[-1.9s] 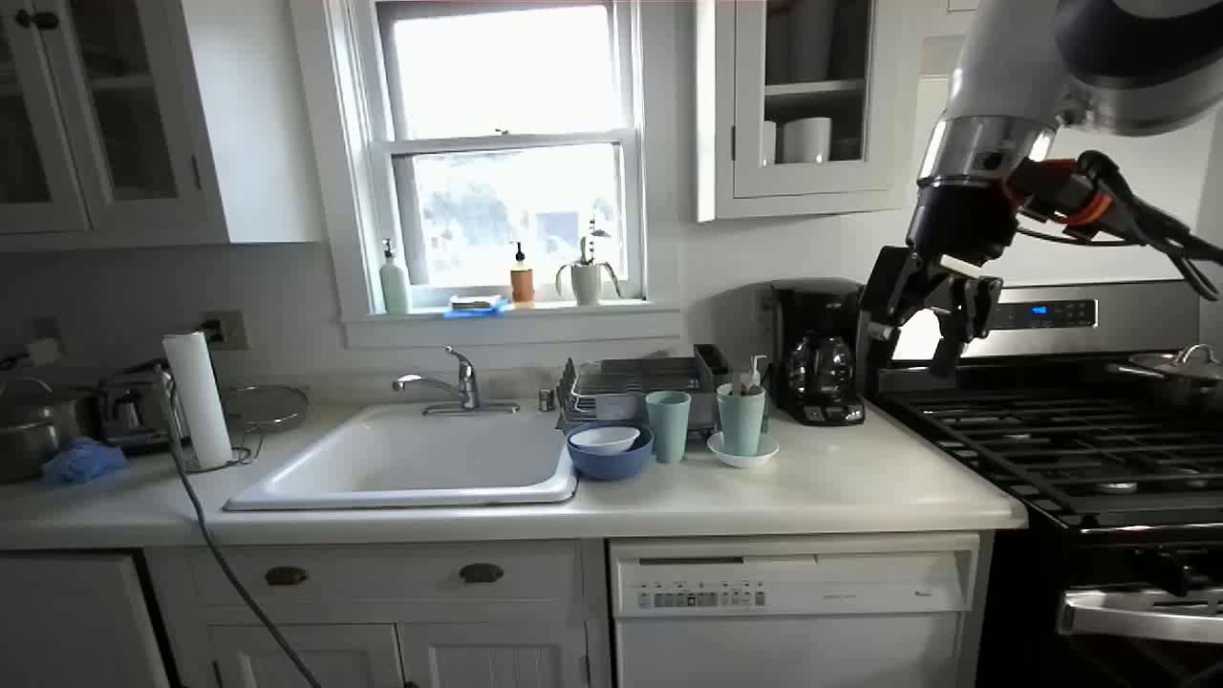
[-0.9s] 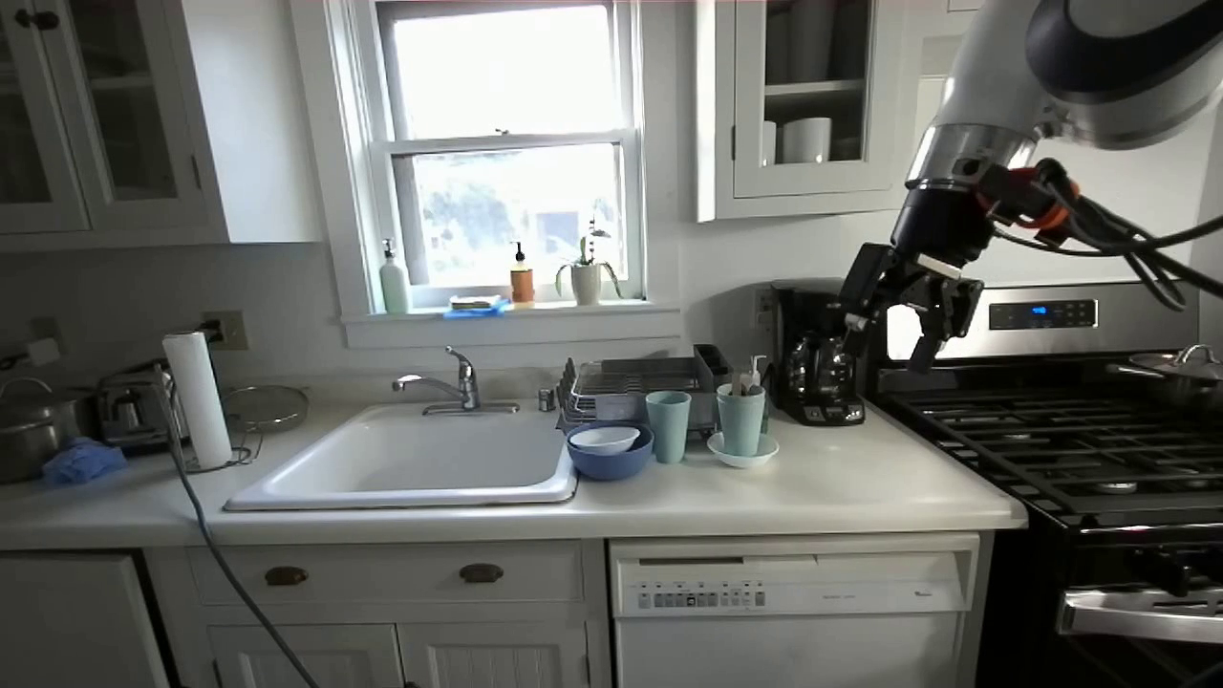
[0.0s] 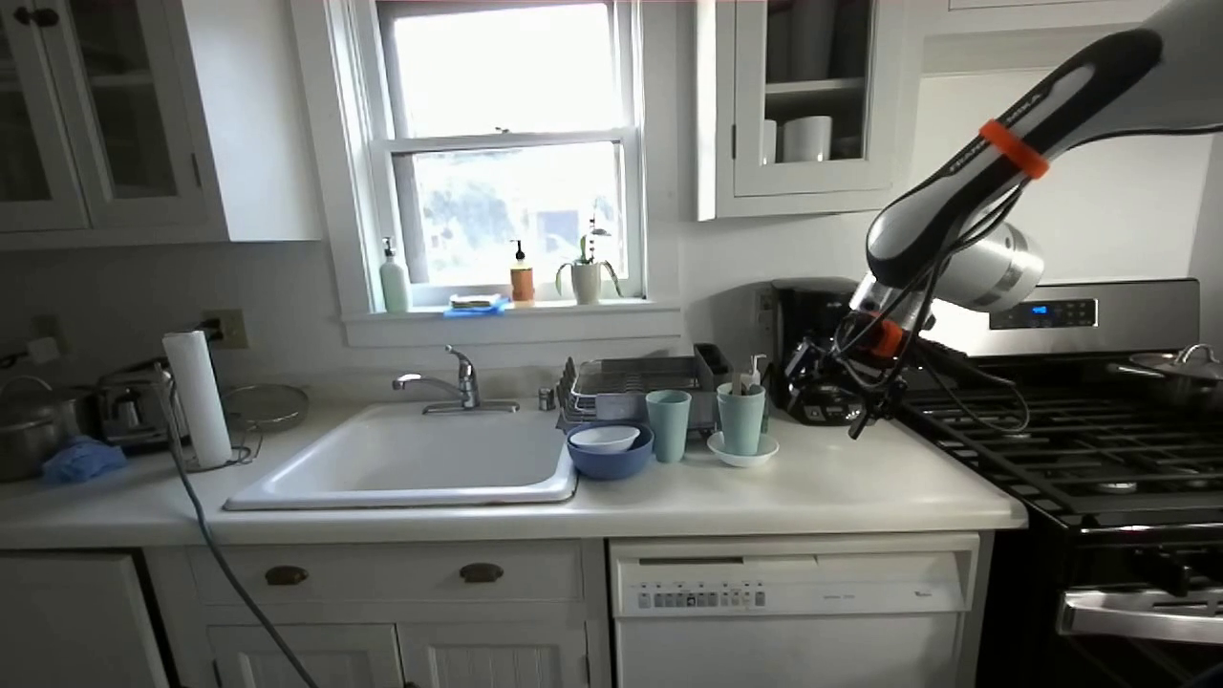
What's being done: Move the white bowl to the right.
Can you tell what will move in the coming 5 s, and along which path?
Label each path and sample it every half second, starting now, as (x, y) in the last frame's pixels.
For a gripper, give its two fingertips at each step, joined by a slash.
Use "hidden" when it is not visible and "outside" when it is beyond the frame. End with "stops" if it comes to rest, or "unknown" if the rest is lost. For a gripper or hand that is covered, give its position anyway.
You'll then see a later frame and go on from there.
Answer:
gripper: (848, 435)/(792, 413) (827, 435)/(778, 410) (823, 434)/(774, 410) (816, 441)/(769, 417) (817, 449)/(773, 425) (816, 456)/(774, 432) (803, 460)/(769, 440) (792, 463)/(766, 447) (786, 461)/(765, 449) (781, 465)/(764, 454) (769, 458)/(766, 456)

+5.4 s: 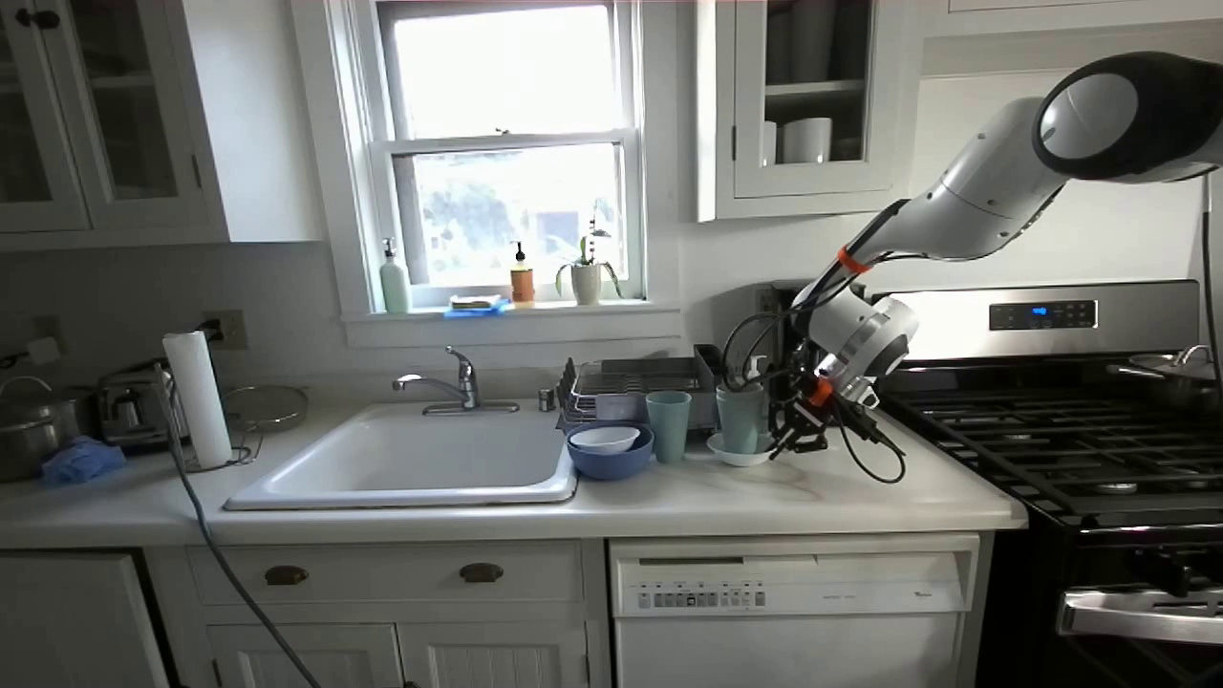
shallow white bowl: (741, 447) (756, 438) (783, 438) (809, 437) (831, 437) (854, 436) (870, 432) (884, 425) stops
teal cup with utensils: (740, 419) (757, 408) (787, 407) (812, 406) (834, 405) (856, 404) (873, 401) (889, 397) stops
gripper: (770, 458)/(767, 456) (781, 450)/(779, 448) (808, 447)/(805, 445) (854, 455)/(851, 452) (890, 450)/(887, 447) (889, 450)/(886, 447) (893, 446)/(890, 443) (907, 440)/(905, 437) (911, 437)/(909, 434) (911, 440)/(908, 436) (916, 445)/(903, 427)

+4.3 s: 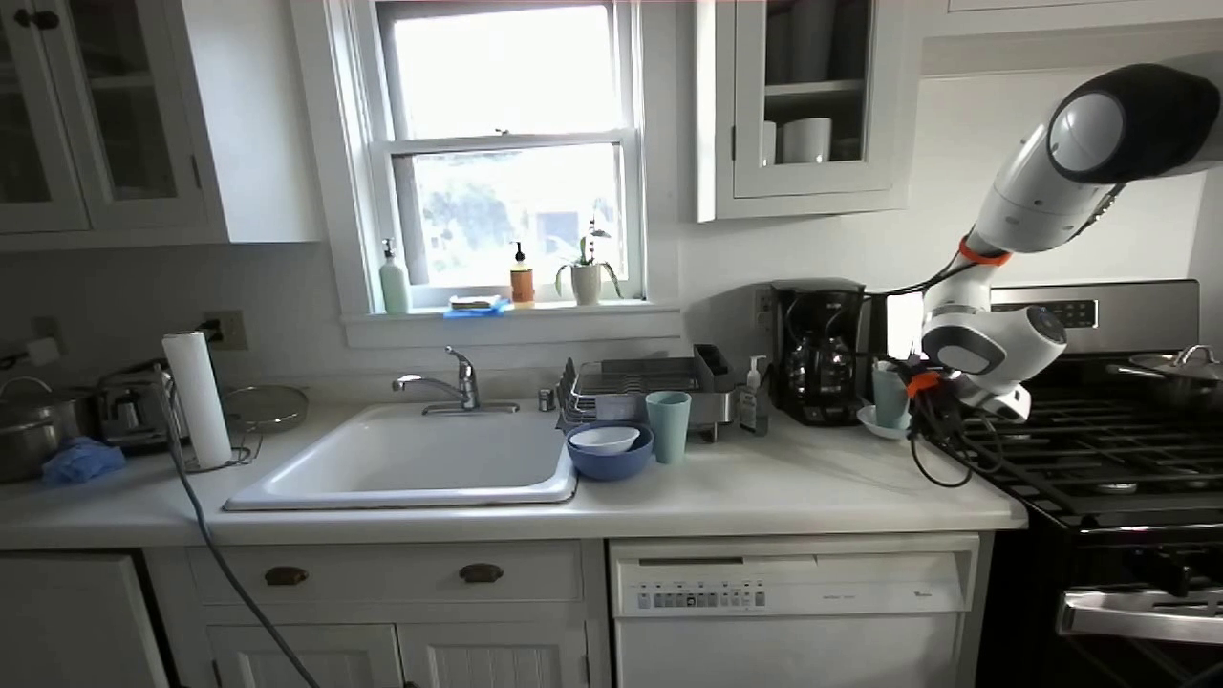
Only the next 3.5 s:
gripper: (910, 438)/(908, 435) (913, 442)/(905, 432) (916, 443)/(904, 426) (918, 438)/(906, 421) (929, 444)/(915, 425) (950, 437)/(934, 419) (1038, 415)/(988, 387) (1104, 375)/(1046, 362)

